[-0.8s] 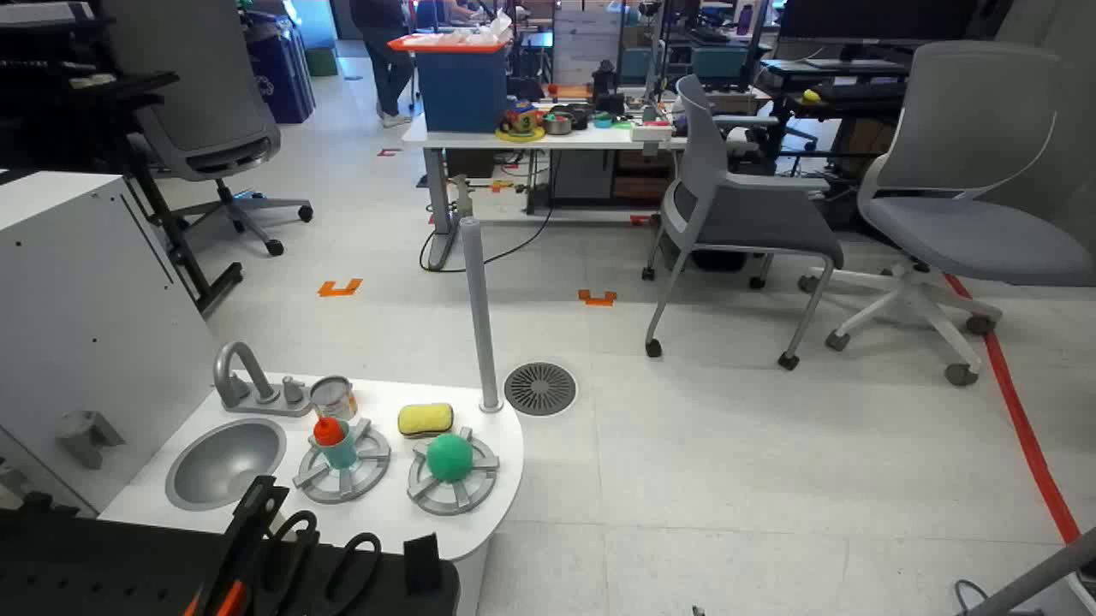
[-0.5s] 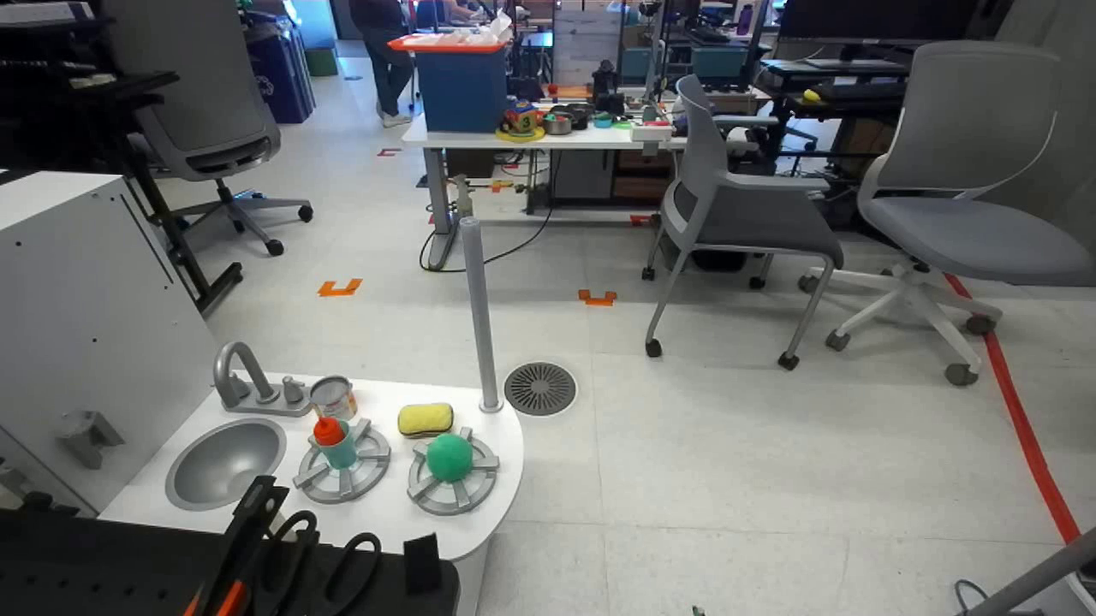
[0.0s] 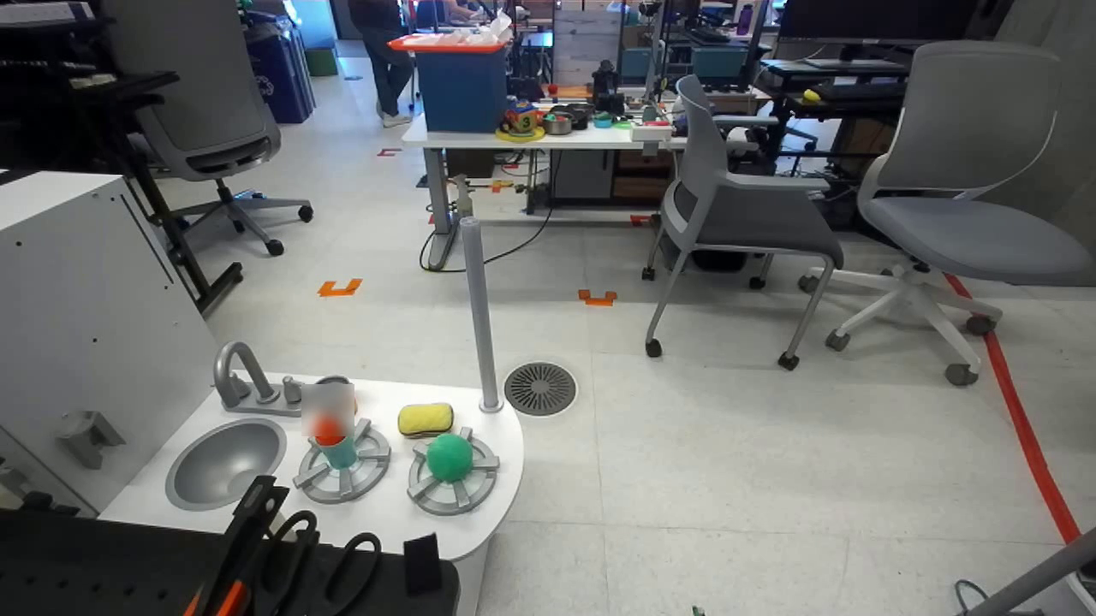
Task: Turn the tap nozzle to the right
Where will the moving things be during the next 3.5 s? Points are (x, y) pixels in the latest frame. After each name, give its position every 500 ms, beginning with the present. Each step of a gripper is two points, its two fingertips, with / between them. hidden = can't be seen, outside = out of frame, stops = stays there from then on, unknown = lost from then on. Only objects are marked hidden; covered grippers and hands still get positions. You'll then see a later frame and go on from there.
gripper: outside outside (173, 332)/(85, 318) (259, 356)/(190, 354) (270, 402)/(207, 409) (263, 399)/(200, 414) (272, 368)/(212, 386) (321, 356)/(264, 367)

